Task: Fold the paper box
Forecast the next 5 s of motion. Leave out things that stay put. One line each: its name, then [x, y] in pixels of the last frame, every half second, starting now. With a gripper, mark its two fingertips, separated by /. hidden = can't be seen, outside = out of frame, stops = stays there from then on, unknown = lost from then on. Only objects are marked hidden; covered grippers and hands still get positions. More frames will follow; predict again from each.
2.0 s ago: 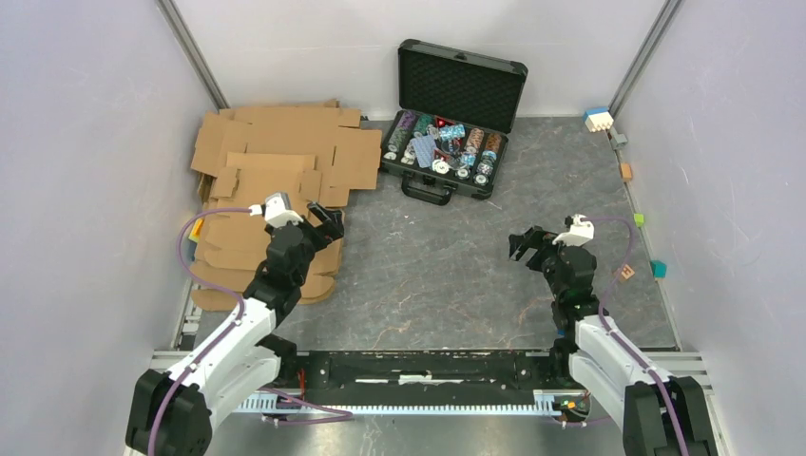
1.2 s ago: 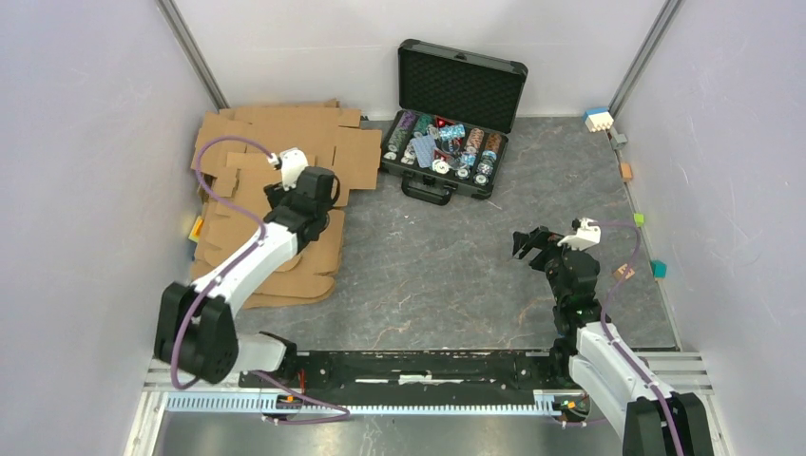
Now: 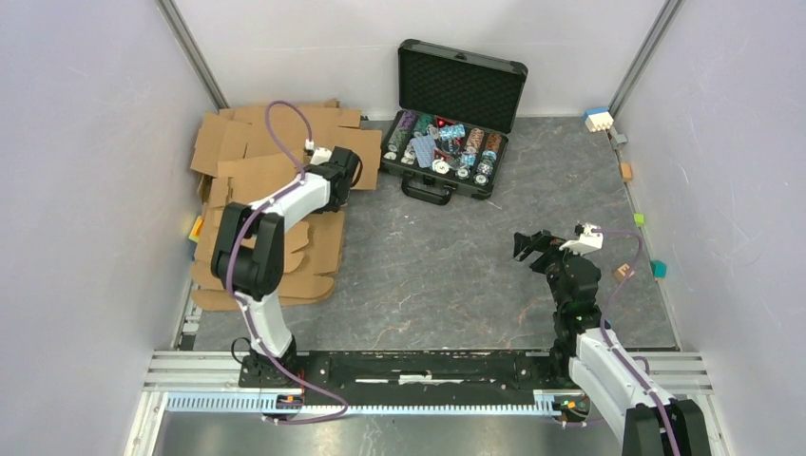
brown cardboard box blank: [261, 213] [336, 251] [404, 286] [404, 285] [402, 282] [402, 281] [402, 281] [402, 280] [401, 279] [399, 273] [400, 268]
robot's left gripper: [296, 209]/[296, 209] [360, 210]/[360, 210] [436, 243]/[467, 248] [382, 217]/[413, 224] [377, 230]/[401, 239] [384, 230]/[384, 230] [369, 221]/[390, 228] [369, 228]/[389, 235] [367, 227]/[384, 233] [367, 226]/[373, 228] [368, 225]/[368, 225]
robot's right gripper: [517, 233]/[546, 241] [517, 232]/[545, 240] [510, 237]/[538, 244] [501, 242]/[528, 248] [503, 246]/[531, 252] [489, 266]/[516, 269] [468, 264]/[497, 264] [441, 257]/[474, 257] [446, 265]/[480, 266] [465, 265]/[495, 266] [476, 271]/[497, 271]

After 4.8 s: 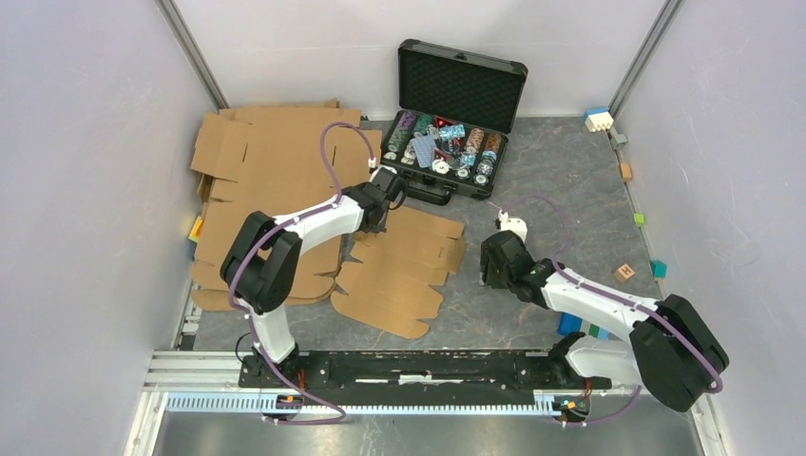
brown cardboard box blank: [399, 268] [400, 267] [411, 268] [417, 268] [421, 273] [424, 276] [426, 269] [431, 253] [432, 240] [422, 244] [420, 242]
robot's left gripper: [368, 225]/[368, 225] [368, 225]/[368, 225] [374, 226]/[374, 226] [376, 226]/[376, 226] [374, 228]/[376, 228] [362, 229]/[370, 230] [368, 230]/[368, 230] [385, 189]/[385, 189] [420, 167]/[420, 167] [431, 175]/[431, 175] [441, 181]/[441, 181]
robot's right gripper: [482, 273]/[502, 274] [458, 254]/[488, 249] [447, 241]/[479, 234] [483, 250]/[499, 248] [488, 246]/[488, 246] [491, 245]/[491, 245] [494, 247]/[494, 247] [482, 251]/[486, 251] [469, 249]/[492, 239] [465, 224]/[492, 208] [463, 224]/[480, 211]

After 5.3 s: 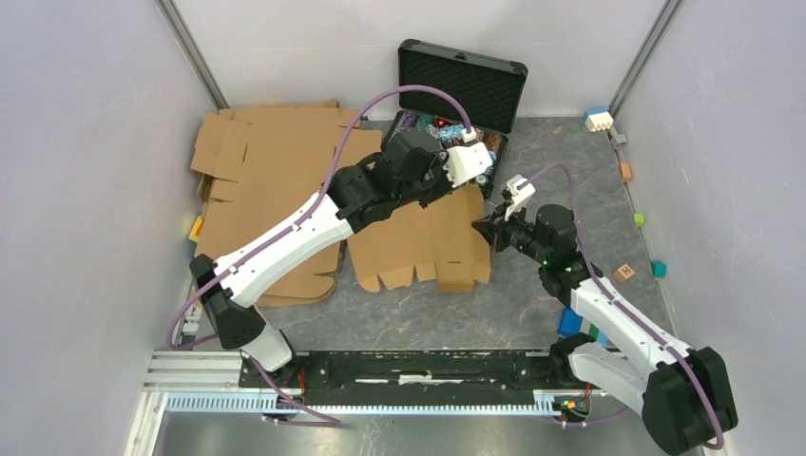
brown cardboard box blank: [421, 236] [428, 234] [432, 237] [434, 235] [436, 236] [437, 238] [437, 236] [432, 229] [437, 237] stops
robot's left gripper: [440, 170]/[446, 182] [362, 189]/[392, 198] [346, 227]/[377, 228] [369, 236]/[392, 238] [386, 237]/[394, 240] [392, 240]/[404, 246] [402, 242]/[402, 242] [396, 233]/[396, 233] [399, 242]/[399, 242] stops
robot's right gripper: [474, 222]/[474, 222] [481, 228]/[481, 228] [483, 231]/[483, 231] [483, 231]/[483, 231] [485, 232]/[485, 232] [487, 231]/[487, 231] [485, 231]/[487, 230] [472, 250]/[499, 237] [468, 268]/[493, 255] [461, 286]/[467, 280] [450, 301]/[457, 292]

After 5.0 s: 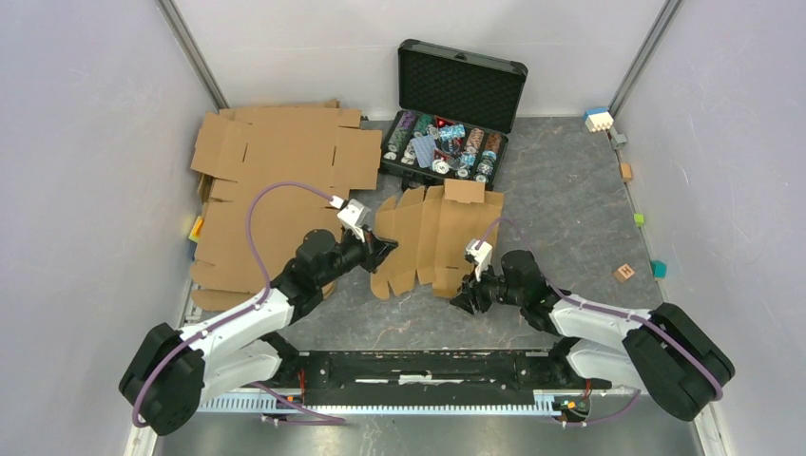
brown cardboard box blank: [437, 239] [442, 243] [449, 248] [453, 251] stops
robot's left gripper: [397, 242]/[397, 242] [406, 248]/[406, 248] [413, 261]/[413, 261] [410, 264]/[410, 264] [407, 264]/[407, 264] [407, 264]/[407, 264] [417, 264]/[417, 264] [418, 265]/[418, 265] [422, 265]/[422, 265] [430, 268]/[430, 268] [429, 268]/[429, 268]
robot's right gripper: [450, 301]/[456, 292] [446, 299]/[452, 290] [447, 298]/[459, 283] [452, 287]/[475, 267] [487, 256]/[516, 248] [485, 267]/[491, 265] [472, 272]/[488, 265] [467, 283]/[489, 271] [465, 286]/[487, 273] [468, 288]/[489, 277] [472, 288]/[491, 280]

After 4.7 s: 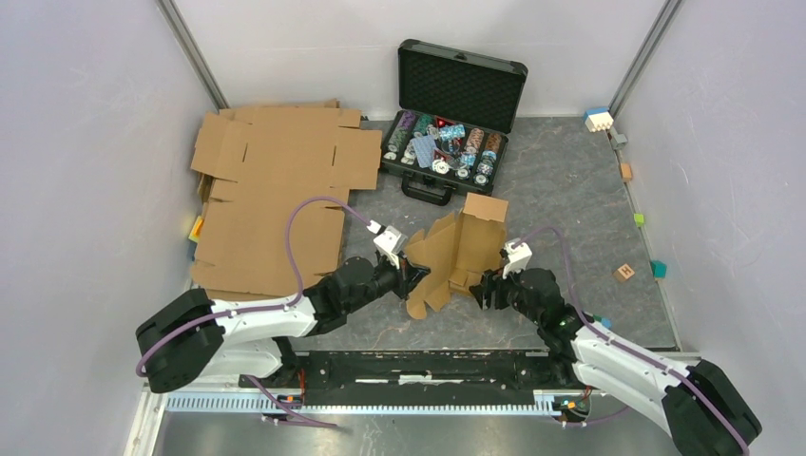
brown cardboard box blank: [456, 253] [457, 253] [458, 252] [456, 246] [454, 240] [454, 234] [457, 232] [460, 233] [459, 234] [453, 235] [451, 238]
robot's left gripper: [430, 268]/[430, 268] [428, 269]/[428, 269] [428, 270]/[428, 270] [428, 268]/[428, 268] [420, 256]/[420, 256] [428, 251]/[428, 251] [426, 251]/[426, 251] [424, 252]/[424, 252] [424, 253]/[424, 253] [412, 241]/[429, 253] [418, 238]/[418, 238]
robot's right gripper: [469, 288]/[489, 278] [474, 280]/[498, 271] [477, 275]/[495, 267] [480, 272]/[490, 268] [480, 250]/[485, 249] [473, 236]/[478, 235] [466, 236]/[487, 231] [472, 234]/[505, 225] [480, 230]/[495, 225] [488, 224]/[488, 224] [486, 226]/[491, 224]

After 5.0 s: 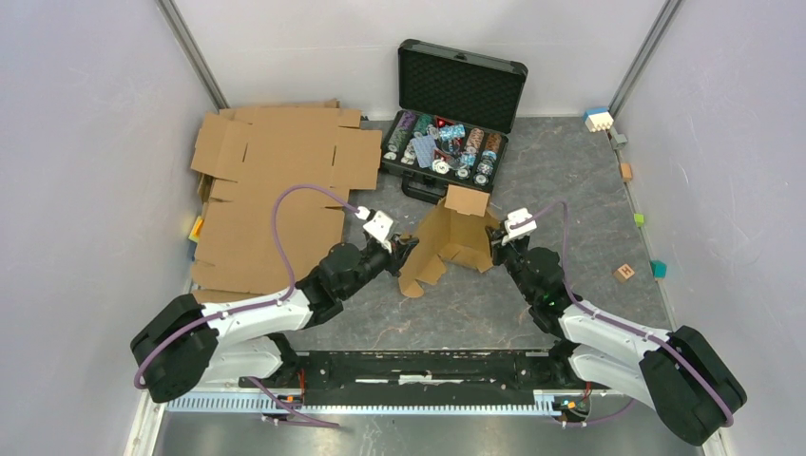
robot's right gripper: [486, 226]/[490, 224] [480, 235]/[498, 229] [475, 255]/[503, 242] [480, 247]/[512, 234] [471, 251]/[499, 236] [468, 252]/[492, 236] [466, 259]/[491, 241] [465, 265]/[492, 245] [462, 269]/[487, 246] [463, 263]/[488, 243] [460, 252]/[480, 237]

